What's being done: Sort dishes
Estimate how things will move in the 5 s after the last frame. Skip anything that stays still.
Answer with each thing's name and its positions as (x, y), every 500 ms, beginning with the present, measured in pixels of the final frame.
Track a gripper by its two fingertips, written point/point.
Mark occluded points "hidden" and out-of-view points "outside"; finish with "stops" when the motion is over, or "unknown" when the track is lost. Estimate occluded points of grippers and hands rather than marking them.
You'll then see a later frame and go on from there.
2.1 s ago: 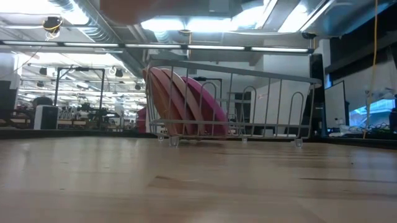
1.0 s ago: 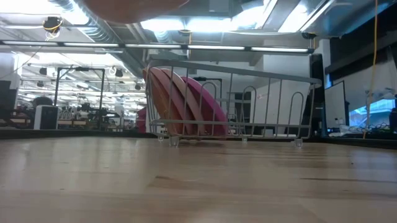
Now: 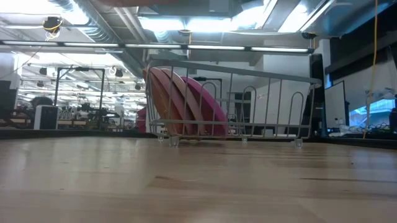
light pink plate: (133, 0) (133, 0) hidden (176, 17) (194, 35) (217, 57) (230, 74) (228, 78) (224, 78) stops
white wire dish rack: (231, 103) (231, 103) (231, 103) (231, 103) (231, 103) (231, 103) (231, 103) (228, 103) (224, 102) stops
rose pink plate: (174, 103) (174, 103) (174, 103) (174, 103) (174, 103) (174, 103) (174, 103) (171, 102) (167, 102) stops
robot's right gripper: outside outside outside (212, 4)/(216, 7) (243, 10)/(246, 12) (254, 38)/(257, 38) (248, 58)/(251, 58) (246, 63)/(248, 63) stops

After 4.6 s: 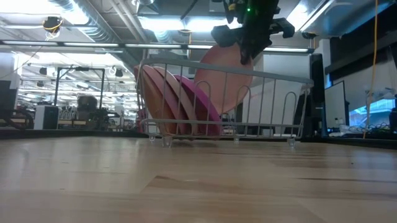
light pink plate: (224, 78) (224, 78) (224, 78) (223, 78) (223, 78) (221, 78) (219, 78) (216, 77) stops
white wire dish rack: (223, 102) (223, 102) (223, 102) (223, 102) (223, 102) (221, 102) (217, 101) stops
orange plate: (156, 102) (156, 102) (156, 102) (156, 102) (156, 102) (154, 102) (150, 101) (145, 100) stops
rose pink plate: (166, 102) (166, 102) (166, 102) (166, 102) (166, 102) (163, 101) (159, 101) (155, 100) stops
pale peach plate: (176, 103) (176, 103) (176, 103) (176, 103) (176, 103) (174, 103) (170, 102) stops
magenta plate: (197, 107) (197, 107) (197, 107) (197, 107) (197, 107) (195, 107) (192, 106) stops
robot's left gripper: outside outside outside (143, 14)/(144, 14) (177, 23)/(176, 22) (184, 79)/(184, 79) (192, 75)/(192, 75) (190, 77)/(190, 77) (184, 84)/(184, 84) (189, 87)/(189, 87) (194, 99)/(194, 99)
robot's right gripper: (244, 62)/(246, 61) (244, 63)/(246, 62) (244, 64)/(247, 64) (242, 64)/(245, 64) (242, 65)/(245, 64) (240, 65)/(242, 65) (237, 65)/(240, 64) (237, 64)/(239, 64) stops

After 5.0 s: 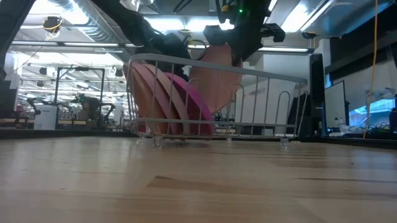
light pink plate: (215, 77) (214, 78) (214, 79) (214, 78) (212, 77) (209, 76) (205, 75) (203, 74) (201, 75) (200, 76) (198, 78)
white wire dish rack: (215, 100) (214, 99) (214, 99) (213, 99) (213, 99) (208, 98) (204, 98) (201, 97) stops
orange plate: (146, 100) (146, 99) (146, 99) (146, 98) (146, 98) (142, 97) (137, 96) (134, 95) stops
rose pink plate: (156, 100) (157, 99) (157, 99) (157, 98) (157, 98) (153, 98) (148, 97) (146, 96) stops
pale peach plate: (167, 102) (168, 101) (168, 100) (168, 100) (168, 100) (164, 100) (160, 99) (158, 98) stops
magenta plate: (189, 106) (189, 105) (190, 105) (190, 105) (190, 105) (186, 104) (182, 104) (180, 103) stops
robot's left gripper: (194, 99)/(194, 99) (196, 99)/(196, 99) (197, 99)/(197, 99) (198, 98)/(198, 98) (191, 91)/(191, 91) (180, 59)/(180, 59) (187, 41)/(187, 41) (201, 52)/(201, 52) (195, 56)/(195, 56) (194, 59)/(194, 59) (187, 68)/(187, 68)
robot's right gripper: (234, 64)/(236, 64) (230, 65)/(233, 65) (231, 67)/(234, 67) (227, 73)/(235, 73) (225, 74)/(233, 75) (221, 74)/(229, 76) (216, 73)/(225, 75) (215, 72)/(223, 74) (215, 72)/(223, 74) (208, 70)/(222, 74) (198, 65)/(213, 71)

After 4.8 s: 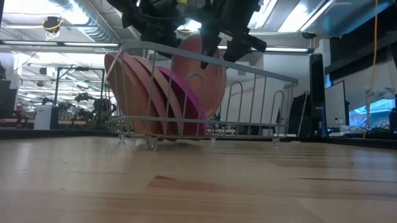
white wire dish rack: (200, 96) (196, 95) (191, 93) (187, 92) stops
robot's left gripper: (189, 64)/(189, 64) (179, 73)/(179, 73) (174, 78)/(174, 78) (176, 62)/(176, 62) (177, 46)/(177, 46) (181, 39)/(181, 39) (176, 42)/(176, 42) (172, 45)/(172, 45) (178, 26)/(178, 26) (137, 3)/(137, 3) (106, 15)/(106, 15)
robot's right gripper: (204, 68)/(220, 73) (196, 64)/(211, 70) (195, 64)/(211, 71) (195, 64)/(210, 70) (196, 65)/(212, 72) (196, 66)/(212, 72) (195, 65)/(211, 72) (193, 65)/(209, 72) (198, 67)/(213, 73) stops

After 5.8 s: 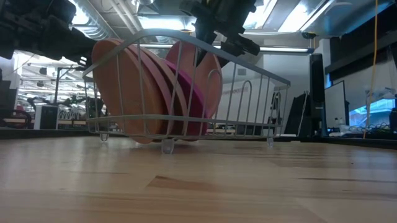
light pink plate: (192, 81) (190, 81) (189, 93) (189, 101) stops
robot's right gripper: (196, 67)/(211, 73) (194, 66)/(212, 75) (180, 55)/(209, 76) (183, 34)/(209, 61) (242, 15)/(258, 32) (289, 7)/(290, 8) outside (344, 26)/(344, 26) (338, 19)/(338, 19) (328, 7)/(328, 7) (325, 35)/(325, 36)

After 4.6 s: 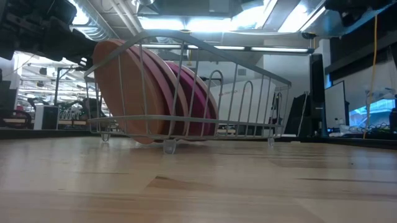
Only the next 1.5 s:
robot's right gripper: (326, 6)/(325, 7) (327, 44)/(327, 44) (327, 73)/(327, 73) (327, 74)/(327, 74)

